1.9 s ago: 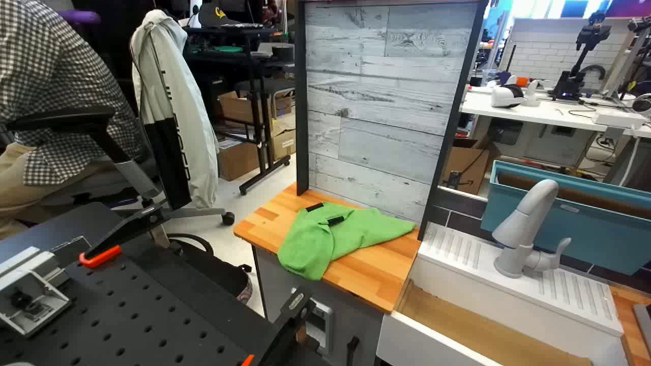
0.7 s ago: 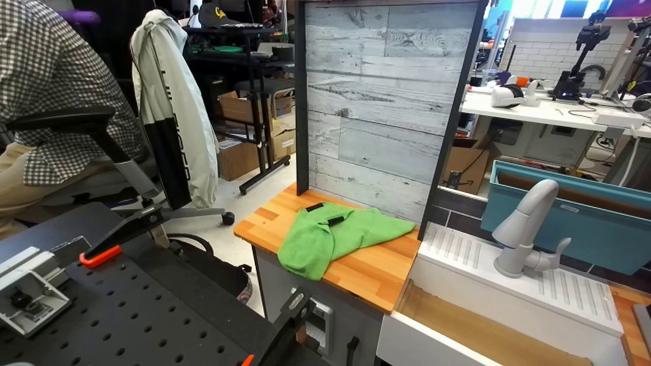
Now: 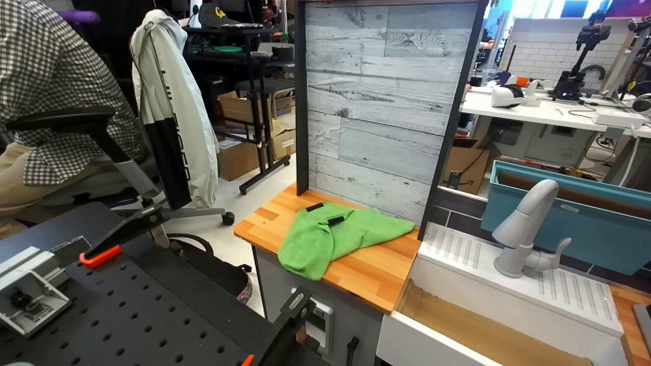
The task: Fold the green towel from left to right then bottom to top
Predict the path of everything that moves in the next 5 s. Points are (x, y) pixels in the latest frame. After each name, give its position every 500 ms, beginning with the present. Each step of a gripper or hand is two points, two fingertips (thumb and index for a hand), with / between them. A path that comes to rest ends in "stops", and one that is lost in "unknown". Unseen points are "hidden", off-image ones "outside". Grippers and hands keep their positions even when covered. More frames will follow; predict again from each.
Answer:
gripper: outside outside/(321, 2) outside/(325, 22) (383, 0)/(325, 23) (365, 55)/(325, 61) (343, 113)/(316, 104) (325, 148)/(305, 131) (318, 172)/(303, 151) (318, 196)/(304, 174) (317, 206)/(304, 185) (317, 213)/(304, 194)

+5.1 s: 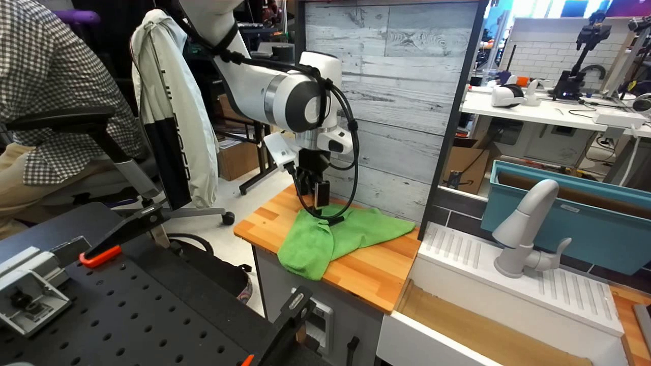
gripper: (316, 214)/(304, 196) (315, 219)/(304, 204) (313, 211)/(309, 206) (312, 208)/(312, 208) (313, 207)/(313, 206) (314, 202)/(314, 202) (323, 208)/(322, 207) (333, 227)/(332, 226) (340, 245)/(340, 244) (344, 251)/(343, 250) (350, 255)/(342, 245)

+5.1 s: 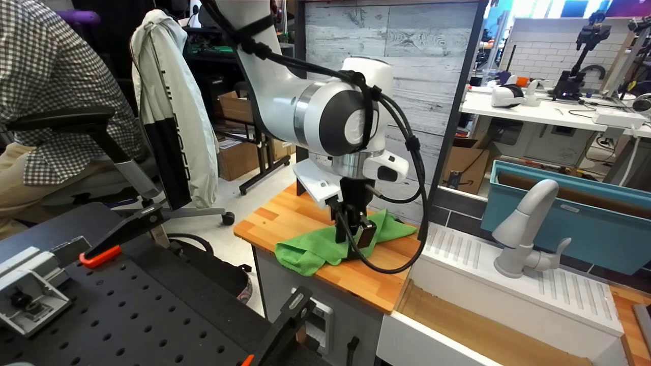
gripper: (352, 256)/(341, 242) (357, 255)/(336, 232) (361, 240)/(336, 219) (348, 222)/(316, 210) (326, 214)/(292, 210) (310, 222)/(275, 221) (306, 238)/(269, 237) (301, 248)/(270, 248) (292, 248)/(282, 249) (292, 247)/(291, 248) (297, 235)/(296, 235)

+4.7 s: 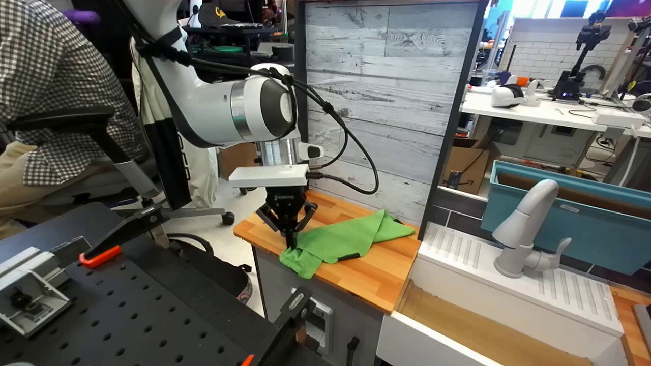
green towel: (342, 241) (346, 234) (357, 229) (370, 224) (381, 220) (381, 221) (378, 229) (376, 234) (374, 233) (371, 231) (364, 226)
human hand on the left: outside outside outside outside outside (22, 62)/(12, 61) (41, 55)/(17, 55) (47, 36)/(37, 37) (51, 23)/(42, 19) (52, 12)/(44, 4) (50, 10)/(43, 3)
human hand on the right: outside outside outside outside outside (47, 73)/(23, 76) (63, 68)/(40, 69) (63, 63)/(41, 64) (51, 30)/(31, 30) (39, 2)/(20, 1) (34, 1)/(13, 0)
gripper: (294, 246)/(293, 246) (301, 225)/(300, 225) (321, 201)/(320, 201) (359, 192)/(358, 192) (387, 193)/(386, 193) (396, 203)/(394, 202) (391, 222)/(390, 222) (385, 228)/(384, 228) (377, 228)/(377, 228) (376, 231)/(374, 231) (387, 232)/(366, 226)

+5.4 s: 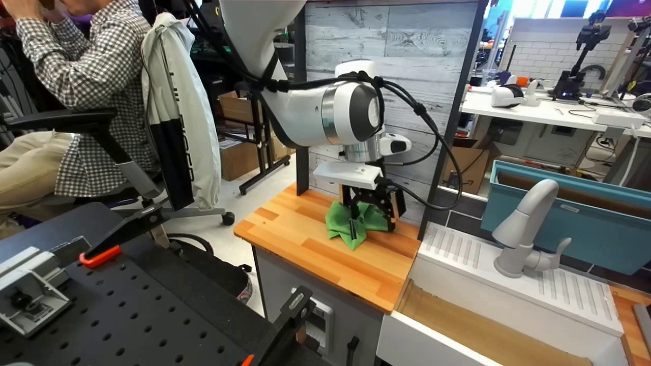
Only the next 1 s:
human hand on the right: (34, 1)/(13, 0) (31, 3)/(8, 2) (34, 16)/(12, 10)
gripper: (391, 229)/(358, 221) (387, 227)/(355, 219) (383, 220)/(350, 210)

